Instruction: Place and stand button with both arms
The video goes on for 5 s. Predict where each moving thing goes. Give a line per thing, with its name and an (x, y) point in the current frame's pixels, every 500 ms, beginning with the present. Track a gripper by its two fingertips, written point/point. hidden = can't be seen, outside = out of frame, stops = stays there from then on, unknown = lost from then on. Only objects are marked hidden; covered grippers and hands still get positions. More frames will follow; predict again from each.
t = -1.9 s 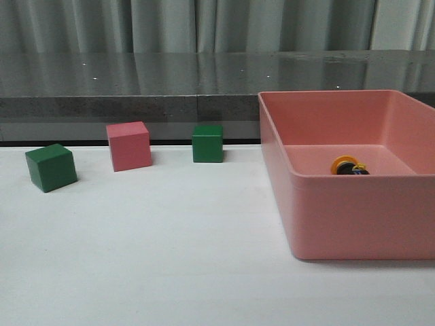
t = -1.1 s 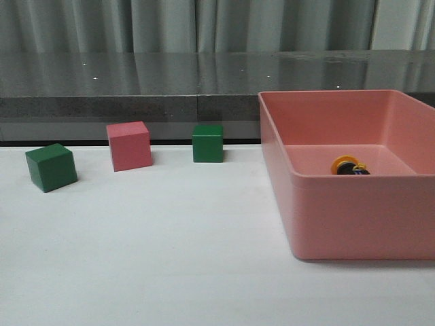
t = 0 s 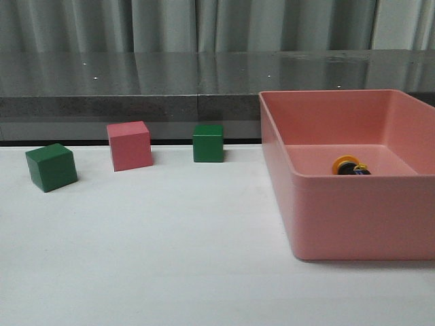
yellow-capped push button: (352, 170) (352, 170) (352, 170) (261, 172) (169, 173) (134, 196) (135, 212) stops
robot's right gripper: outside (337, 98)/(384, 98) (336, 179)/(378, 177) (334, 144)/(354, 142) (171, 128)/(180, 113) (131, 205)/(138, 186) (124, 203)/(142, 166) outside outside outside outside

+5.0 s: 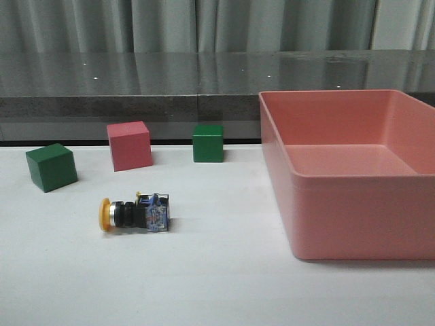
yellow-capped push button: (135, 213) (135, 213) (135, 213) (135, 213) (135, 213) (135, 213) (137, 212) (133, 192) (88, 132) (108, 165) (111, 187)
robot's left gripper: outside outside/(29, 31) (117, 105)/(115, 118) (123, 116)/(118, 137) (128, 174)/(116, 199) (131, 207)/(124, 233) (134, 214)/(132, 229) (126, 196)/(119, 208) (78, 116)/(66, 129) (103, 138)/(93, 155) (107, 162)/(97, 178)

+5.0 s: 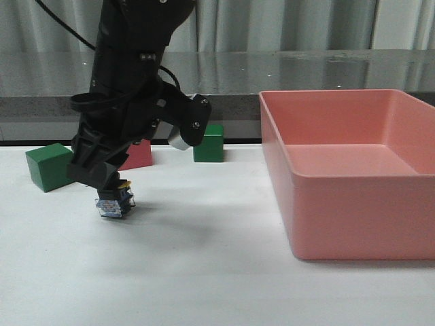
yellow-capped push button: (111, 187) (107, 193) stops
robot's left gripper: (107, 162)/(97, 178) (109, 157)/(90, 186) (100, 139)/(79, 171) outside outside outside stops

